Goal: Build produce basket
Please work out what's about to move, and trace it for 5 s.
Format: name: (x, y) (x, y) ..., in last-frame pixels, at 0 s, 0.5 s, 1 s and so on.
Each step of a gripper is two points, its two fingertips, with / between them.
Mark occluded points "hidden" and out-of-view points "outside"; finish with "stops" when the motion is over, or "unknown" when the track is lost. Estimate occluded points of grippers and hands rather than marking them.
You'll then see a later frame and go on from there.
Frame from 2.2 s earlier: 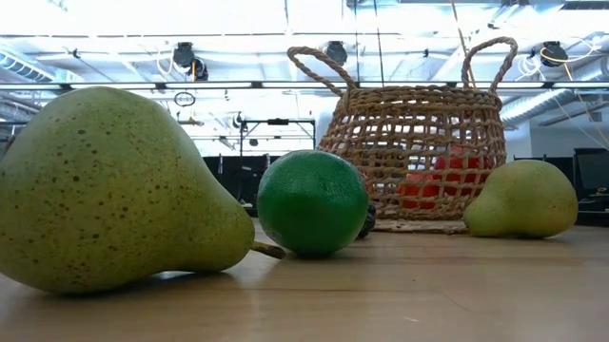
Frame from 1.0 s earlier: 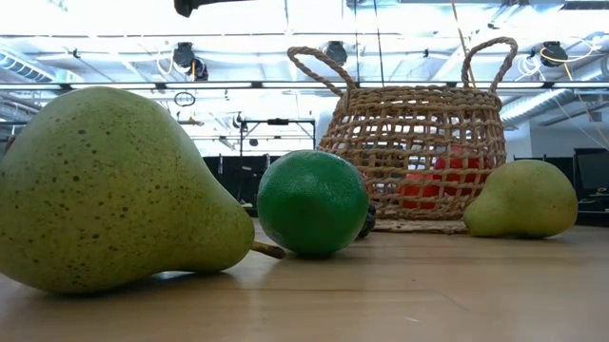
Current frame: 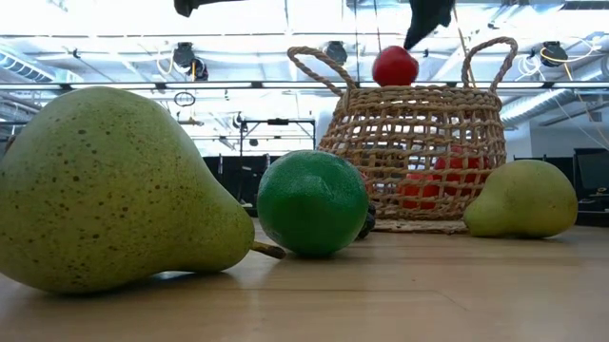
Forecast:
small red apple: (395, 68) (395, 102) (396, 135) (380, 159) (362, 182) hidden hidden hidden hidden hidden hidden
robot's left gripper: outside outside outside outside outside outside outside outside (93, 88)/(42, 89) (84, 144)/outside (77, 182)/outside
robot's right gripper: (409, 50)/(409, 50) (407, 88)/(407, 88) (403, 115)/(403, 115) (403, 124)/(406, 123) (402, 73)/(407, 77) outside outside outside outside/(494, 2) stops

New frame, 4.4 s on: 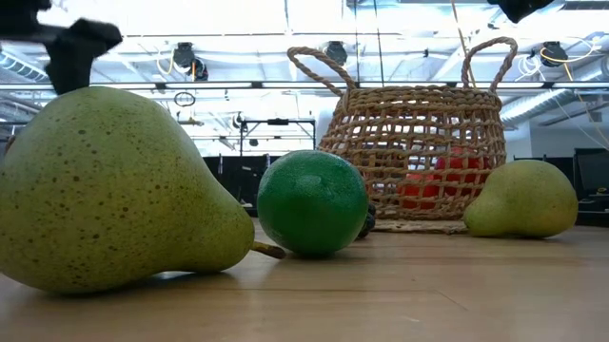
pink dragon fruit: hidden hidden hidden hidden hidden hidden (286, 38) (307, 41) (304, 43) (303, 34) (315, 19)
green lime: (312, 203) (312, 203) (312, 203) (313, 203) (317, 203) (321, 203) stops
robot's left gripper: (86, 130)/outside (80, 178)/outside (66, 186)/(29, 198) (67, 175)/(56, 178) (170, 28)/(166, 29) outside outside outside outside outside outside
robot's right gripper: outside/(493, 2) outside/(493, 2) outside/(492, 2) outside/(489, 3) outside/(471, 8) (450, 3)/(439, 14) outside outside outside outside outside

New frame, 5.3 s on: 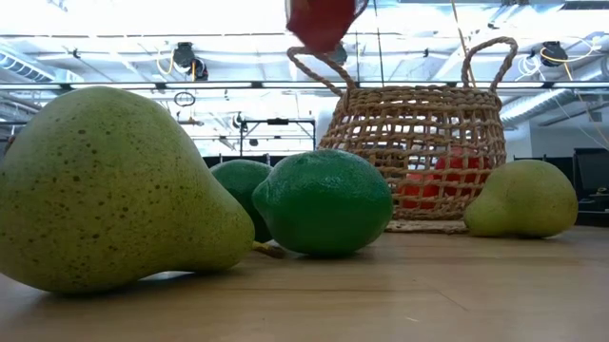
pink dragon fruit: (322, 10) (363, 11) (387, 40) (393, 74) (398, 108) (403, 142) (395, 166) (390, 177) stops
robot's left gripper: outside outside outside outside outside outside outside outside outside (378, 1)/outside (332, 79)/(338, 69)
robot's right gripper: outside outside outside/(376, 1) (379, 35)/(380, 36) (381, 80)/(382, 79) (389, 108)/(391, 107) (392, 108)/(400, 102) (408, 60)/(412, 64) (449, 22)/(437, 39) (487, 11)/(462, 30) (467, 19)/(448, 34)

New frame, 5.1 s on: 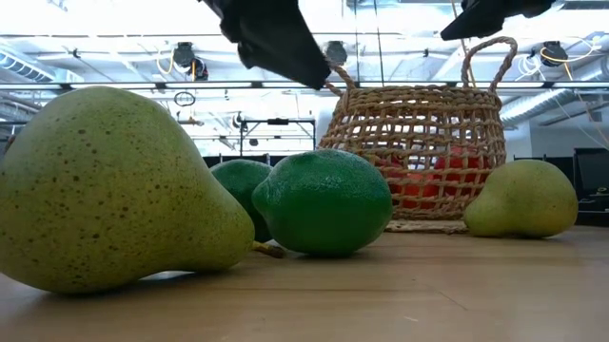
speckled green pear: (114, 194) (114, 194) (114, 194) (128, 195) (137, 196) (135, 197) (108, 197) (86, 197) stops
robot's left gripper: (323, 87)/(329, 77) (289, 43)/(286, 4) (108, 60)/outside (16, 153)/outside (272, 28)/outside (315, 135)/(288, 102) (246, 200)/(200, 210) (230, 197)/(182, 215) (256, 191)/(228, 203) (365, 149)/(380, 146) (244, 193)/(220, 215)
robot's right gripper: (464, 23)/(445, 37) (455, 40)/(435, 50) (452, 36)/(432, 46) (463, 10)/(439, 28) (463, 6)/(439, 23) (464, 8)/(439, 25) (465, 9)/(440, 26) (498, 6)/(463, 26) outside/(555, 2) outside outside

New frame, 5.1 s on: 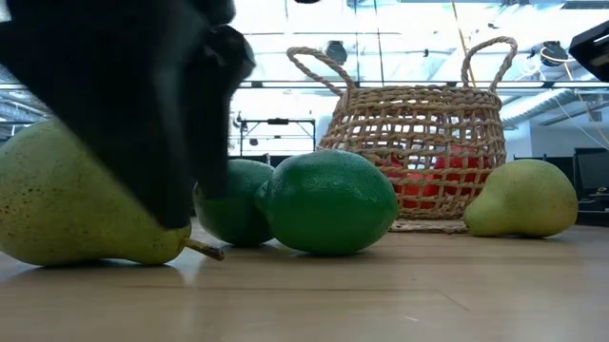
speckled green pear: (82, 197) (76, 197) (70, 197) (78, 165) (192, 39) hidden hidden hidden hidden hidden (451, 179)
green lime: (328, 202) (328, 202) (328, 202) (328, 202) (328, 202) (328, 202) (328, 202) (328, 202) (328, 202) (328, 202) (314, 202)
robot's left gripper: (223, 193)/(185, 220) (188, 250)/(134, 292) (172, 278)/(135, 302) (203, 224)/(169, 238) (272, 57)/(258, 45) outside outside outside outside outside outside

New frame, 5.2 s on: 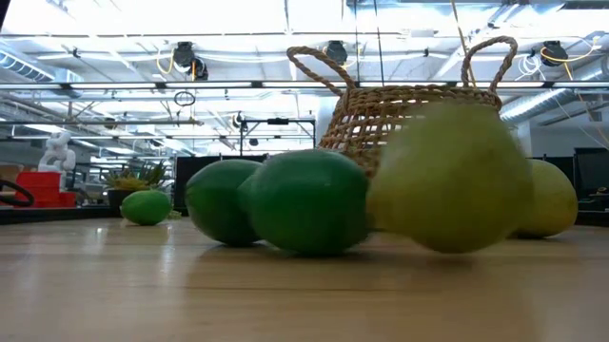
speckled green pear: (451, 179) (495, 182) (475, 170) (478, 170) (481, 171) (460, 188) (454, 192) (448, 193) (441, 195) (465, 194) (468, 196)
robot's left gripper: outside outside outside outside outside (468, 90)/(560, 28) (454, 87)/(502, 58) (412, 98)/(439, 86) (381, 137)/(398, 137) (364, 167)/(378, 173) (365, 165)/(379, 170)
robot's right gripper: outside outside outside outside/(477, 17) outside/(541, 19) outside/(521, 48) (539, 71)/(467, 90) (573, 95)/(482, 120) (587, 136)/(486, 159) outside/(536, 134) outside/(587, 170)

